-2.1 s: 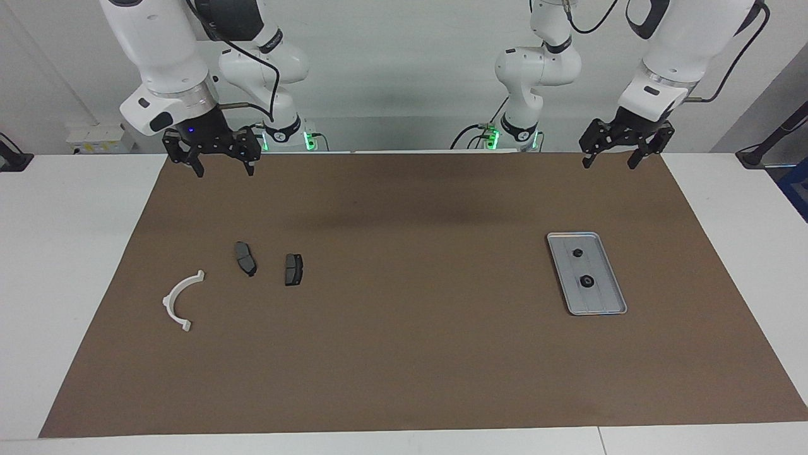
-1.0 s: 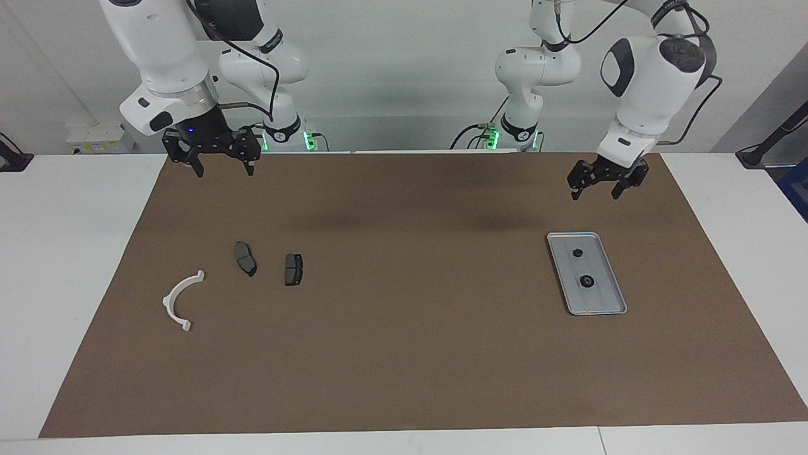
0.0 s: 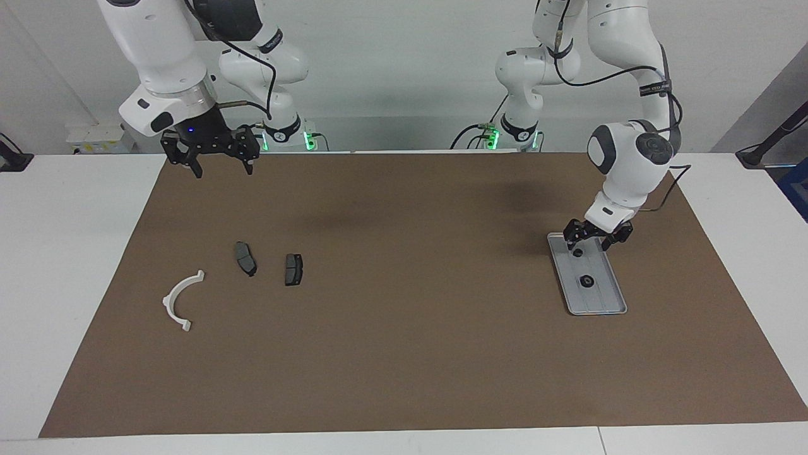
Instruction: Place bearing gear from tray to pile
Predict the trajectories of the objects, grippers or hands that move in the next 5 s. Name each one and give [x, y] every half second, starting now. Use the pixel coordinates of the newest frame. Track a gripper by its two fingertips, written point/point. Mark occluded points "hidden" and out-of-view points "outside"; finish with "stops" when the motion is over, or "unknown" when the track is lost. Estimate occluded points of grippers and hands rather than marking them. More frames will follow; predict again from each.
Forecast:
small black bearing gear: [577, 253] [577, 253] [577, 253] [577, 253] [577, 253] [554, 250] [478, 249] [437, 258] stops
robot's left gripper: [571, 250]/[602, 250] [567, 250]/[597, 250] [565, 250]/[595, 250] [566, 252]/[591, 252] [573, 254]/[581, 254] [577, 254]/[585, 253] [479, 246]/[487, 244] [433, 260]/[440, 257] [429, 265]/[447, 258] [464, 271]/[494, 262] [564, 265]/[597, 262]
robot's right gripper: [201, 174]/[247, 171] [202, 179]/[248, 176] [213, 211]/[257, 209] [228, 254]/[269, 252] [230, 261]/[270, 260] [229, 261]/[269, 260] [228, 261]/[268, 260] [220, 260]/[260, 260] [224, 257]/[264, 257] [257, 250]/[296, 254] [348, 220]/[383, 230]

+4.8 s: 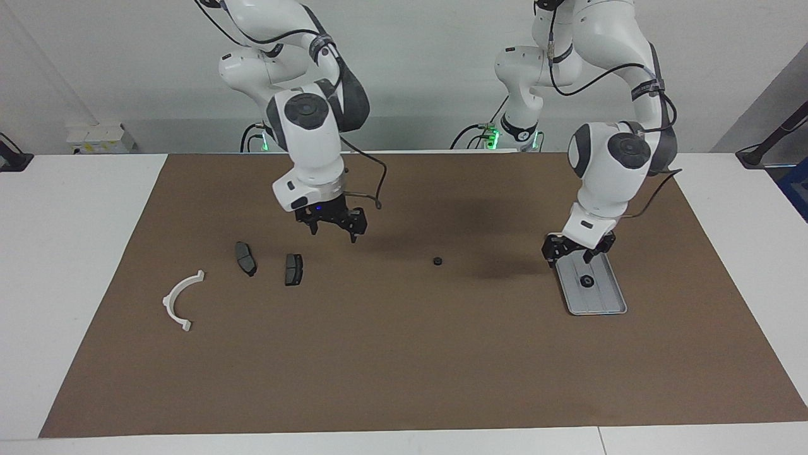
small black bearing gear: [437, 262] [437, 262] [437, 262] [437, 262] [437, 262] [437, 262] [437, 262] [415, 258] [345, 250] [266, 263] [226, 301]
larger black bearing gear: [587, 281] [587, 281] [587, 281] [587, 281] [586, 281] [593, 276] [602, 272] [596, 272] [558, 272] [472, 258] [433, 257]
robot's left gripper: [542, 266]/[574, 261] [587, 263]/[619, 263] [582, 279]/[613, 278] [575, 280]/[604, 279] [578, 282]/[593, 281] [582, 281]/[594, 280] [599, 271]/[611, 271] [599, 271]/[612, 270] [568, 273]/[580, 272] [449, 256]/[461, 253] [427, 258]/[439, 255]
robot's right gripper: [318, 232]/[354, 240] [384, 216]/[417, 227] [416, 230]/[447, 243] [417, 248]/[446, 262] [418, 252]/[448, 265] [429, 259]/[447, 267] [434, 262]/[442, 265] [420, 257]/[428, 261] [335, 248]/[345, 250] [232, 274]/[243, 273] [222, 302]/[233, 301]

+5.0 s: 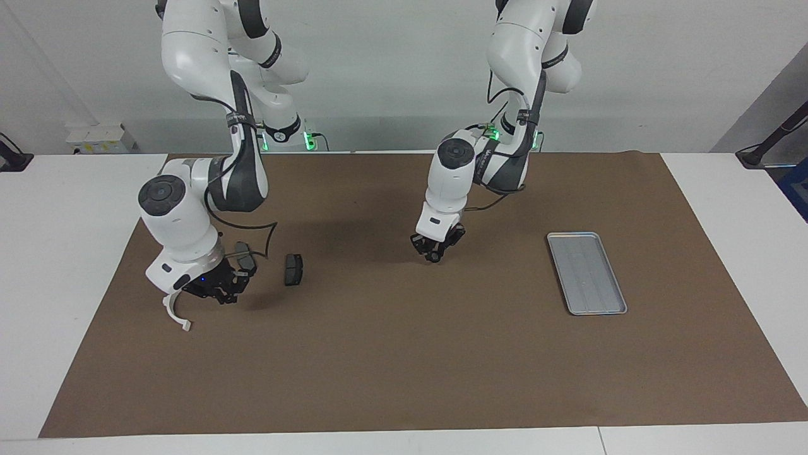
small black bearing gear: [226, 300] [220, 316] stops
robot's left gripper: [428, 258]/[439, 255] [425, 262]/[436, 259] [422, 264]/[451, 256] [510, 230]/[546, 222] [613, 178]/[653, 172] [620, 170]/[659, 163] [619, 172]/[658, 165] [617, 169]/[657, 162] [619, 161]/[660, 156] stops
robot's right gripper: [223, 301]/[233, 300] [216, 321]/[226, 320] [216, 323]/[227, 321] [215, 308]/[255, 301] [305, 253]/[343, 260] [379, 228]/[411, 242] [413, 234]/[441, 248] [415, 245]/[443, 260] [414, 247]/[442, 261] [413, 249]/[439, 263] [422, 256]/[432, 262]

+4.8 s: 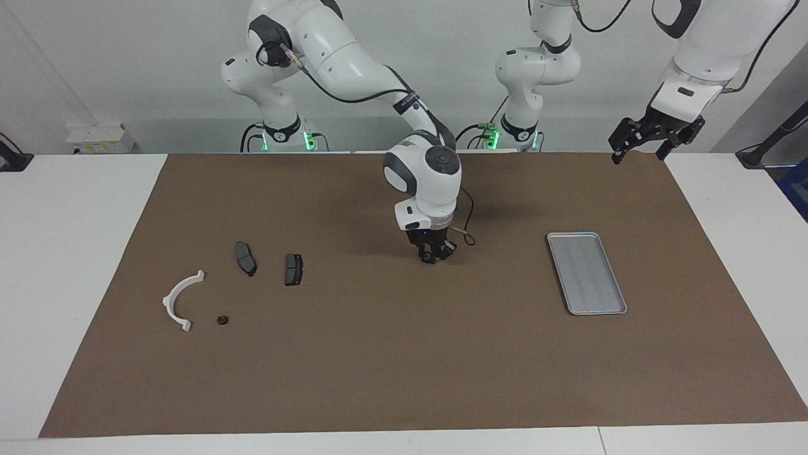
larger black bearing gear: [428, 258] [428, 258] [394, 263] [336, 282] [269, 312] [260, 318] stops
robot's left gripper: [619, 161]/[660, 156] [611, 161]/[651, 158] [605, 160]/[645, 159] stops
robot's right gripper: [422, 256]/[433, 262] [420, 256]/[431, 262] [377, 262]/[390, 268] [287, 295]/[301, 297] [258, 315]/[272, 315] [252, 321]/[266, 320] [243, 318]/[274, 316] [235, 313]/[274, 311] [229, 304]/[269, 303] [207, 218]/[252, 218] [203, 151]/[249, 151]

